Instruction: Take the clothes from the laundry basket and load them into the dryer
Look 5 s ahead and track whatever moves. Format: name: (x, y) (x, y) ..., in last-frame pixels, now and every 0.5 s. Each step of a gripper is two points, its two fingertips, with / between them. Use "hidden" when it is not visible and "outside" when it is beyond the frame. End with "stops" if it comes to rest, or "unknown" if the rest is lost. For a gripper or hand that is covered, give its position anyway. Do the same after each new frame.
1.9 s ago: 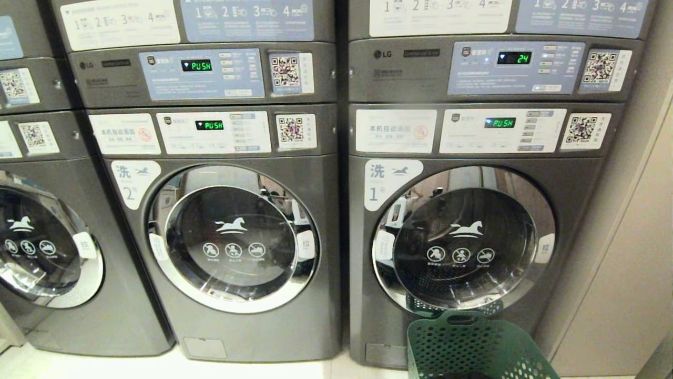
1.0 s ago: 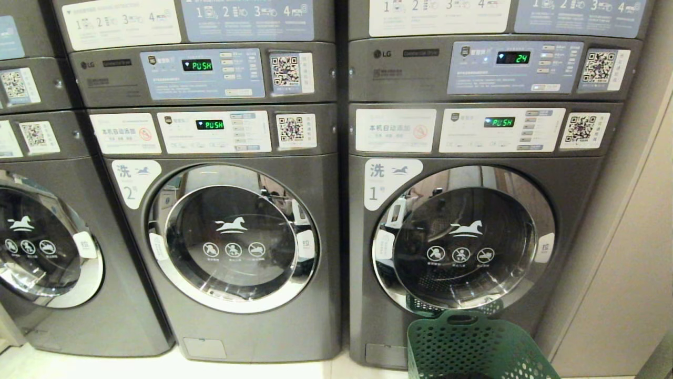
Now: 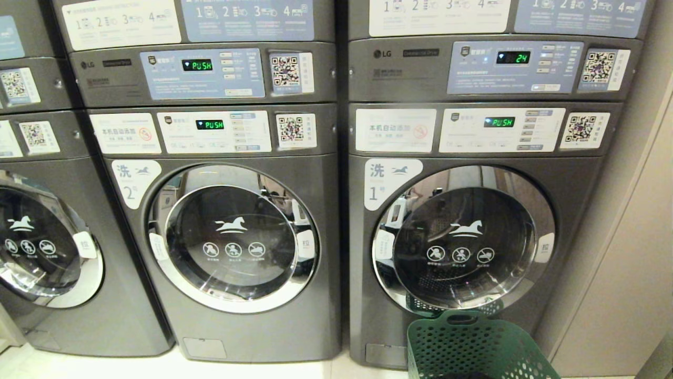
black garment: (461, 377) (461, 377) (461, 377) (461, 377) (461, 377) (461, 375) (465, 370) (468, 359) (469, 347) (471, 333) (475, 319)

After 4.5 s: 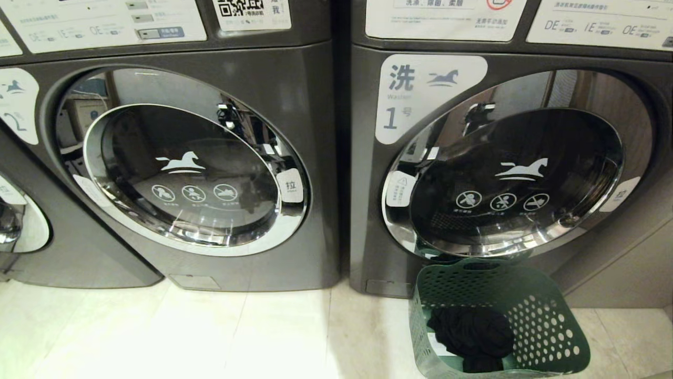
black garment: (471, 334) (475, 320) (478, 307) (483, 294) (486, 289) stops
right gripper: outside outside outside outside outside outside (597, 326)/(625, 290) (571, 327)/(605, 277) (548, 324)/(583, 276) (529, 320)/(563, 275) (512, 316)/(542, 275)

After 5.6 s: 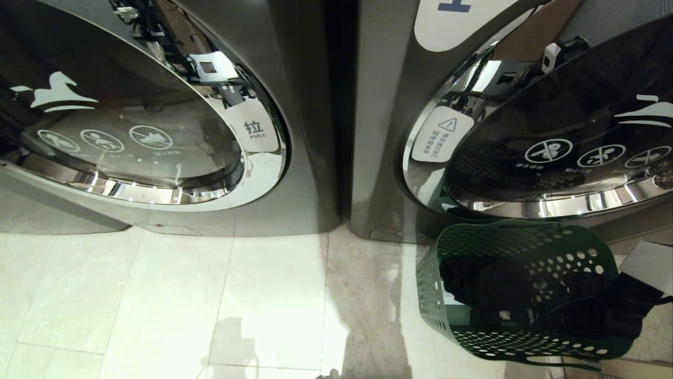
right gripper: (496, 314)/(525, 276) (485, 312)/(511, 276) (478, 312)/(503, 277) (477, 310)/(499, 276) (478, 308)/(497, 276) (478, 305)/(494, 275) (481, 301)/(493, 279) (484, 296)/(491, 283) (485, 293)/(490, 285) (488, 289)/(493, 281) (498, 290)/(503, 281)

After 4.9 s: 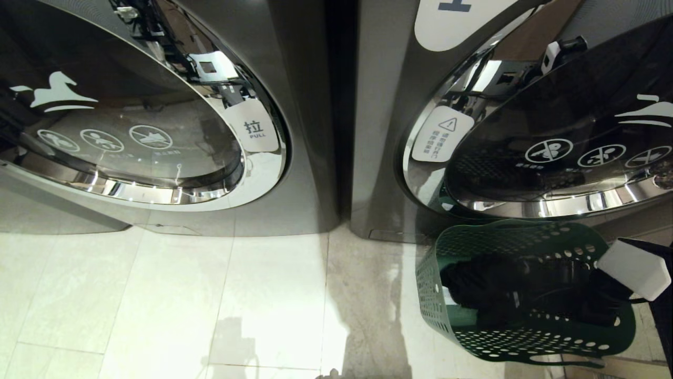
black garment: (491, 287) (504, 289) (516, 291) (537, 306) (559, 321) (578, 335) (580, 340) (582, 345) (584, 350) stops
right gripper: (495, 290)/(501, 281) (517, 291)/(522, 282) (539, 292)/(544, 283) (575, 300)/(579, 291) (610, 308)/(615, 300) (644, 316)/(648, 307) outside outside outside outside outside

